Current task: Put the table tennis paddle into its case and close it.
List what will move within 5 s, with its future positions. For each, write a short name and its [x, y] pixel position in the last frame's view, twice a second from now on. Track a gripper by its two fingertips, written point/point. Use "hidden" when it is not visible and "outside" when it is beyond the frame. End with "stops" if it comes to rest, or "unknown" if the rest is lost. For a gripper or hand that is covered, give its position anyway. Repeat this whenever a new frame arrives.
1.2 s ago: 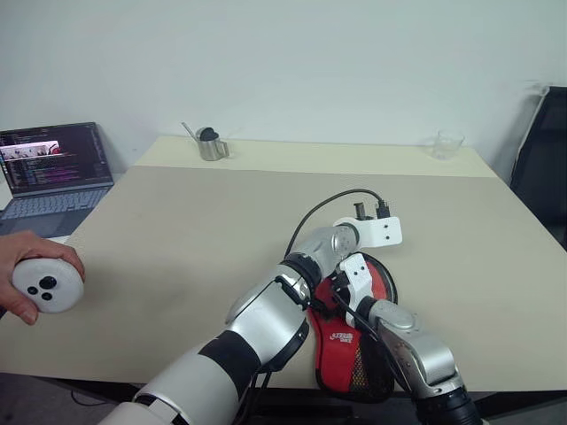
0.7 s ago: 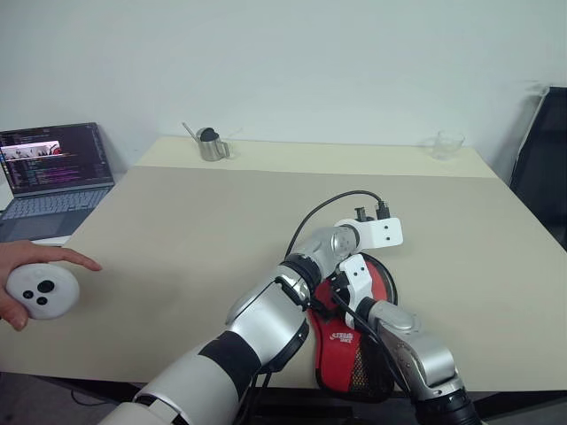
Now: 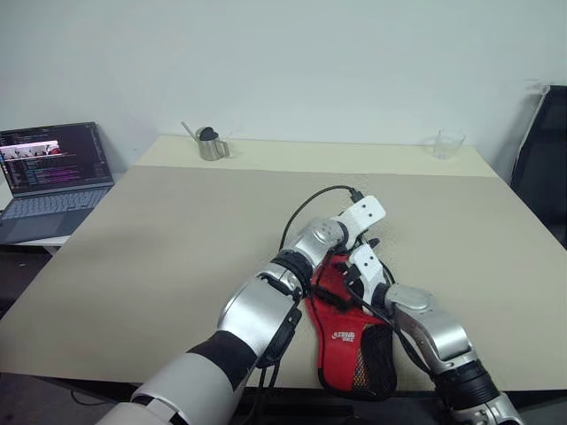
white plush duck zipper charm: hidden [340, 227] [340, 227] [336, 226] [336, 226] [344, 224] [358, 224] [381, 230] [411, 239] [424, 253] [431, 273]
left gripper: [379, 240]/[365, 256] [339, 169]/[356, 189] [341, 252]/[350, 279] [342, 262]/[349, 273] [342, 267]/[347, 271] [342, 267]/[347, 271] [345, 268]/[350, 272] [351, 272]/[354, 275] stops
right gripper: [338, 266]/[312, 289] [378, 284]/[362, 315] [411, 207]/[385, 220] [354, 218]/[342, 225] [330, 223]/[325, 226] [339, 223]/[334, 226] [352, 224]/[348, 227] [376, 230]/[372, 235] [407, 238]/[404, 244] [422, 253]/[421, 260] [428, 274]/[432, 284]

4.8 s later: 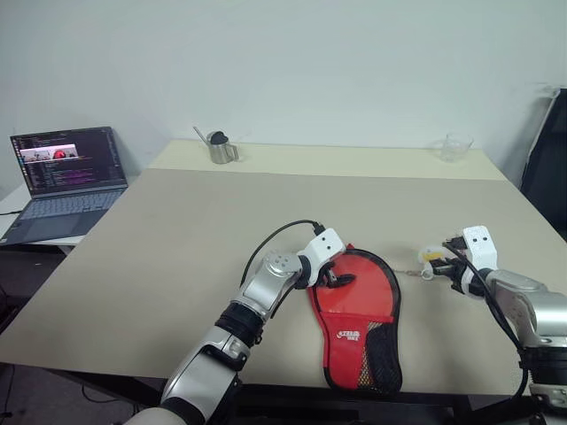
white plush duck zipper charm: [432, 261] [428, 281] [424, 300] [420, 324] [420, 350] [422, 376] [417, 392] [411, 404] [406, 410] [396, 413] [385, 417]
left gripper: [353, 275]/[356, 278] [353, 276]/[356, 278] [352, 277]/[355, 279] [351, 278]/[354, 280] [352, 280]/[354, 282] [353, 281]/[355, 283] [351, 282]/[354, 285] [350, 284]/[352, 286] [328, 275]/[330, 282] [275, 253]/[277, 268] [221, 230]/[224, 255]
right gripper: [431, 261]/[431, 269] [428, 279]/[427, 286] [427, 297]/[421, 302] [424, 319]/[418, 327] [425, 344]/[419, 354] [429, 369]/[421, 382] [424, 383]/[417, 398] [417, 394]/[412, 412] [428, 374]/[423, 405] [453, 332]/[451, 367] [478, 290]/[479, 329]

